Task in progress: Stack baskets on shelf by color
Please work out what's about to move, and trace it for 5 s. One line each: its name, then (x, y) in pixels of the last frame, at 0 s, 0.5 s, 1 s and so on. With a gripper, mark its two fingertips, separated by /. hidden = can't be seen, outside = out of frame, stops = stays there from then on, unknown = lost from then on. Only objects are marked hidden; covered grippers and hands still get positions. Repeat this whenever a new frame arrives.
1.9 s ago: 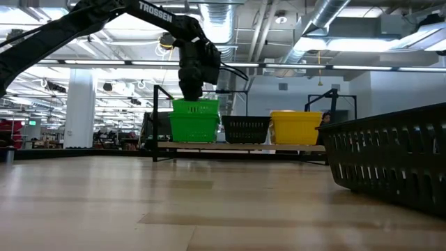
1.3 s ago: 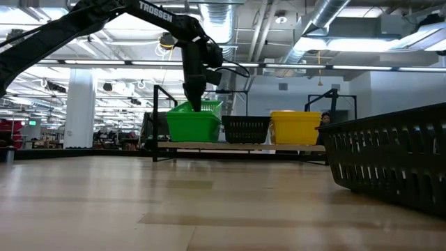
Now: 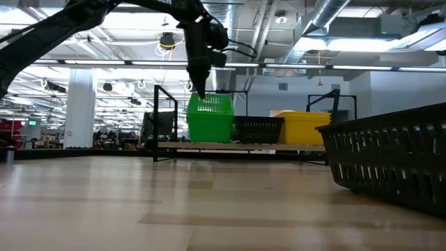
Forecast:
green plastic basket: (210, 111) (210, 116) (210, 118) (210, 122) stops
black plastic basket: (392, 158) (392, 158) (392, 158) (392, 158) (392, 158) (392, 158) (392, 158) (392, 158) (392, 158) (392, 131) (395, 139)
robot's left gripper: (203, 92)/(203, 92) (197, 91)/(197, 90) (212, 83)/(212, 83) (212, 99)/(212, 99) (216, 80)/(216, 80) outside outside outside outside stops
robot's right gripper: outside outside outside outside outside outside (322, 6)/(315, 22) outside/(347, 17) (419, 58)/(388, 77) (390, 127)/(364, 134) (366, 118)/(348, 127)

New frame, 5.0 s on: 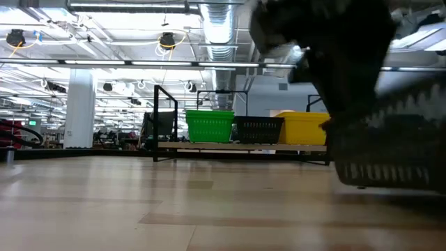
black plastic basket: (395, 139) (399, 158) (399, 158) (395, 158) (311, 70) (263, 2) (261, 46) (261, 83) (263, 96) (259, 113) (258, 117)
robot's right gripper: (366, 118)/(348, 127) (363, 89)/(341, 103) (403, 133)/(373, 140) (388, 152)/(382, 153) (303, 61)/(303, 61) outside (259, 50)/(259, 51) (250, 85)/(250, 85) (246, 96)/(246, 96) (245, 110)/(245, 110) (248, 110)/(248, 110)

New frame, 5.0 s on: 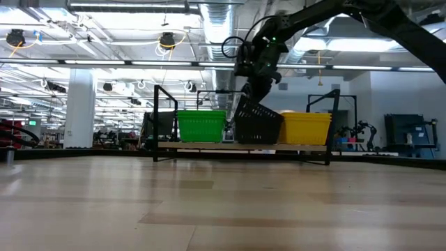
black plastic basket: (258, 117) (257, 117) (258, 119) (256, 127) stops
robot's left gripper: outside outside outside outside outside outside outside (144, 35)/(144, 35) stops
robot's right gripper: (248, 110)/(248, 110) (248, 110)/(248, 110) (246, 110)/(245, 111) (242, 72)/(242, 73) (264, 8)/(264, 8) (326, 41)/(326, 41) (334, 50)/(334, 50) (293, 90)/(293, 90) (265, 123)/(265, 123) (253, 110)/(253, 110) (259, 127)/(259, 127)

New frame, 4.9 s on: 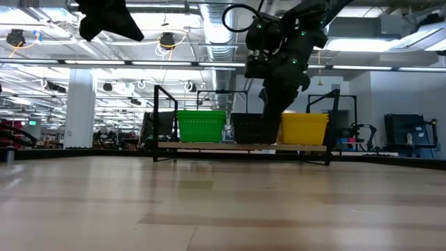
robot's right gripper: (262, 128)/(262, 128) (255, 124)/(255, 124) (249, 121)/(249, 121) (258, 82)/(258, 82) (282, 107)/(282, 107) (299, 122)/(299, 122) (304, 123)/(304, 123) (279, 77)/(279, 77) (251, 102)/(251, 102) (241, 110)/(241, 110) (249, 113)/(249, 113)

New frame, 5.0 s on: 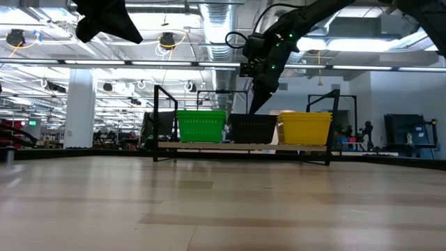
robot's right gripper: (249, 113)/(249, 113) (247, 116)/(247, 116) (248, 126)/(248, 126) (259, 128)/(259, 128) (250, 123)/(250, 123) (239, 98)/(239, 98) (252, 109)/(252, 109) (254, 120)/(254, 120) (251, 120)/(251, 120) (252, 125)/(252, 125) (246, 131)/(246, 131)

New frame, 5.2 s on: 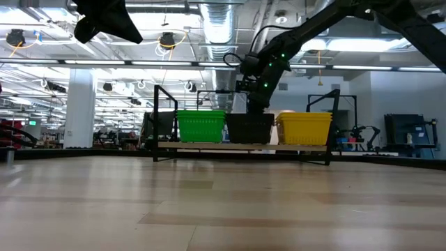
robot's right gripper: (244, 127)/(244, 127) (248, 101)/(248, 101) (249, 112)/(249, 112) (243, 120)/(243, 120) (240, 128)/(240, 128) (247, 126)/(247, 126) (255, 126)/(255, 126) (254, 62)/(254, 62) (254, 98)/(254, 98) (249, 99)/(249, 99) (255, 122)/(255, 122)

